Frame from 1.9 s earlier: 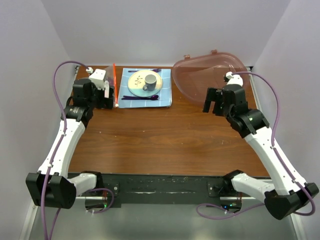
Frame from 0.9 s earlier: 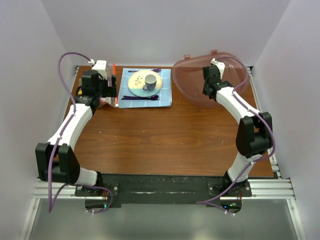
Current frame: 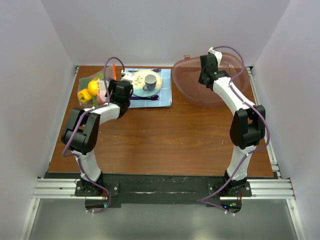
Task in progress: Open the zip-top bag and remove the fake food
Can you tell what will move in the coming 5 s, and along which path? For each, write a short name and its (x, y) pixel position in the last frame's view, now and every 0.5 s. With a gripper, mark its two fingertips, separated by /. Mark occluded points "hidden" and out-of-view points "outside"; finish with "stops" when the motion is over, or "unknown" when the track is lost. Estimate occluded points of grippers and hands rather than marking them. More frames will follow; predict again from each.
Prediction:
clear zip-top bag of fake food: (98, 89) (98, 89) (96, 92) (108, 109) (116, 121) (117, 124) (121, 123) (121, 135) (126, 136) (129, 143) (129, 147)
translucent pink plastic tray: (210, 79) (211, 81) (211, 94) (207, 114) (206, 127) (206, 128) (198, 132) (190, 138) stops
purple fake onion: hidden hidden hidden (113, 109) (116, 115) (116, 118) (119, 117) (120, 129) (127, 132) (129, 139) (129, 142)
yellow fake lemon: (94, 88) (94, 88) (91, 89) (102, 109) (109, 122) (109, 123) (112, 122) hidden hidden hidden hidden
robot's left gripper: (108, 89)/(119, 92) (109, 96)/(112, 97) (100, 101)/(100, 101) (97, 105)/(97, 105) (102, 116)/(102, 116) (102, 118)/(102, 118) (106, 116)/(106, 116) (106, 123)/(106, 124) (116, 128)/(116, 129) (117, 132)/(117, 132) (117, 135)/(117, 135)
robot's right gripper: (206, 81)/(206, 81) (209, 108)/(209, 108) (208, 124)/(208, 124) (198, 150)/(198, 150) (181, 145)/(181, 145) (183, 133)/(183, 133) (164, 147)/(164, 147) (149, 133)/(155, 129) (142, 134)/(148, 119) (127, 137)/(130, 124) (118, 138)/(119, 131)

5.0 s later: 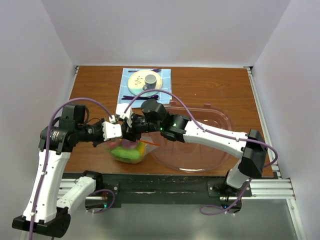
clear zip-top bag of fake food: (130, 148) (132, 145) (141, 140) (149, 134) (148, 137) (139, 139) (139, 141) stops
translucent pink plastic tray: (190, 138) (190, 138) (193, 138) (201, 135) stops
purple fake onion: (130, 143) (131, 140) (144, 135) (152, 131) (152, 134) (147, 138) (149, 140) (150, 142) stops
yellow fake lemon: hidden hidden hidden (145, 127) (143, 130) (136, 133) (136, 137) stops
robot's left gripper: (117, 135)/(117, 135) (110, 108)/(119, 129) (115, 101)/(125, 121) (125, 103)/(130, 126) (131, 118)/(131, 120) (126, 124)/(126, 124) (125, 127)/(125, 127) stops
robot's right gripper: (118, 137)/(119, 132) (122, 131)/(122, 131) (138, 124)/(138, 124) (148, 121)/(148, 121) (146, 124)/(146, 124) (136, 126)/(140, 117) (118, 129)/(119, 123) (118, 129)/(119, 124) (120, 130)/(122, 117) (119, 129)/(122, 118) (118, 128)/(119, 123)

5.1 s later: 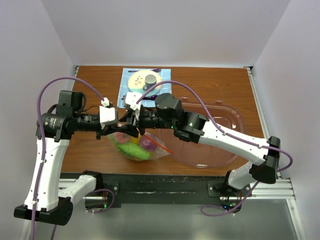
clear zip-top bag of fake food: (138, 143) (138, 143) (138, 143) (138, 142) (136, 140) (135, 131) (131, 122) (122, 122) (124, 131) (125, 134) (126, 135)
purple fake onion: (148, 143) (149, 143) (149, 143) (149, 142) (151, 136) (149, 131) (144, 121) (136, 112) (138, 124) (139, 128) (140, 128)
yellow fake lemon: (135, 139) (136, 139) (136, 138) (135, 138) (135, 135) (134, 126) (129, 117) (122, 117) (124, 127) (124, 130) (123, 130)
robot's left gripper: (124, 128)/(124, 128) (124, 128)/(124, 128) (124, 129)/(124, 129) (124, 129)/(124, 129) (124, 129)/(124, 129) (120, 114)/(120, 114) (116, 107)/(116, 107) (110, 112)/(110, 112) (113, 129)/(113, 129) (118, 134)/(118, 135) (118, 136)/(118, 138)
robot's right gripper: (117, 130)/(119, 121) (118, 129)/(119, 122) (119, 126)/(120, 123) (120, 124)/(120, 123) (141, 125)/(142, 124) (164, 134)/(164, 134) (158, 137)/(164, 131) (143, 119)/(150, 114) (131, 119)/(136, 115) (134, 135)/(140, 131) (138, 134)/(143, 130)

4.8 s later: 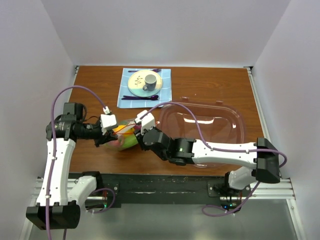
clear zip-top bag of fake food: (126, 135) (126, 135) (126, 136) (126, 136) (122, 135) (119, 130) (119, 139) (121, 140) (122, 142) (121, 143) (119, 144)
purple fake onion: (140, 128) (140, 128) hidden hidden hidden (135, 130) (137, 140) (140, 143) (142, 142) (143, 136) (139, 133)
yellow fake lemon: (123, 130) (123, 131) (123, 131) (123, 131) (122, 130) (119, 125) (119, 135) (119, 136) (121, 140) stops
robot's left gripper: (118, 136)/(118, 138) (117, 136)/(118, 138) (117, 137)/(117, 138) (117, 137)/(117, 138) (111, 123)/(114, 128) (107, 107)/(116, 118) (103, 108)/(111, 117) (107, 105)/(114, 112) (109, 123)/(114, 129) (108, 128)/(112, 133) (108, 130)/(110, 135)
robot's right gripper: (137, 136)/(143, 132) (136, 130)/(137, 130) (134, 132)/(134, 132) (135, 128)/(135, 128) (129, 135)/(136, 132) (132, 142)/(144, 136) (135, 144)/(144, 139) (130, 167)/(134, 163) (131, 163)/(135, 159) (132, 154)/(143, 146) (132, 148)/(145, 138)

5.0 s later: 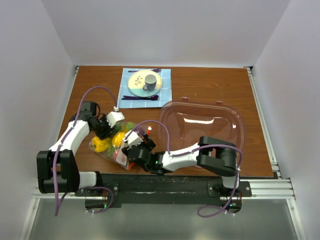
clear zip-top bag of fake food: (118, 144) (117, 144) (122, 147) (124, 149) (124, 150) (127, 147) (127, 145) (126, 144) (121, 143) (118, 145) (119, 146)
purple fake onion: (138, 133) (135, 132) (139, 143) (140, 148) hidden (146, 136) (147, 135) (145, 138) (141, 138) (139, 146) hidden
yellow fake lemon: (119, 140) (118, 140) (120, 143) (122, 145) (123, 145) (127, 143) (128, 142) (124, 143) (122, 144) (121, 143) (126, 148)
robot's left gripper: (108, 131)/(110, 136) (109, 132)/(111, 137) (120, 131)/(121, 137) (121, 132)/(122, 138) (121, 133)/(122, 138) (120, 133)/(121, 137) (120, 133)/(120, 137) (116, 132)/(117, 135) (113, 134)/(114, 137) (111, 134)/(112, 136) (108, 127)/(109, 128)
robot's right gripper: (131, 148)/(144, 138) (127, 148)/(138, 137) (119, 161)/(128, 149) (124, 156)/(125, 155) (139, 158)/(139, 158) (134, 158)/(146, 148) (138, 148)/(150, 142) (134, 148)/(148, 140) (133, 146)/(144, 139) (131, 150)/(142, 142) (146, 150)/(158, 142)

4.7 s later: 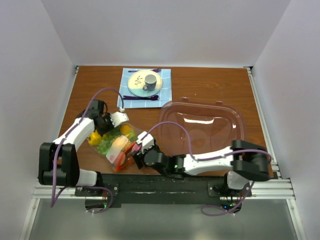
purple fake onion: (138, 149) hidden (203, 130) (202, 140) (190, 145) hidden (193, 146) (192, 147) (197, 149) (201, 151) (201, 151)
yellow fake lemon: (121, 143) (130, 152) (135, 155) (133, 152) (131, 150) hidden (132, 151) hidden hidden (196, 137) (197, 137)
robot's left gripper: (107, 130)/(108, 131) (111, 125)/(111, 126) (108, 130)/(108, 130) (104, 134)/(104, 134) (104, 134)/(104, 134) (105, 135)/(105, 135) (105, 135)/(105, 135) (104, 132)/(104, 132) (106, 136)/(106, 136) (104, 134)/(104, 134) (104, 134)/(104, 134)
robot's right gripper: (134, 155)/(145, 147) (164, 129)/(177, 125) (178, 128)/(196, 125) (149, 150)/(161, 140) (132, 163)/(143, 148) (127, 156)/(138, 142) (129, 158)/(136, 148) (167, 124)/(178, 121) (174, 131)/(191, 126) (141, 166)/(150, 154) (121, 166)/(131, 153)

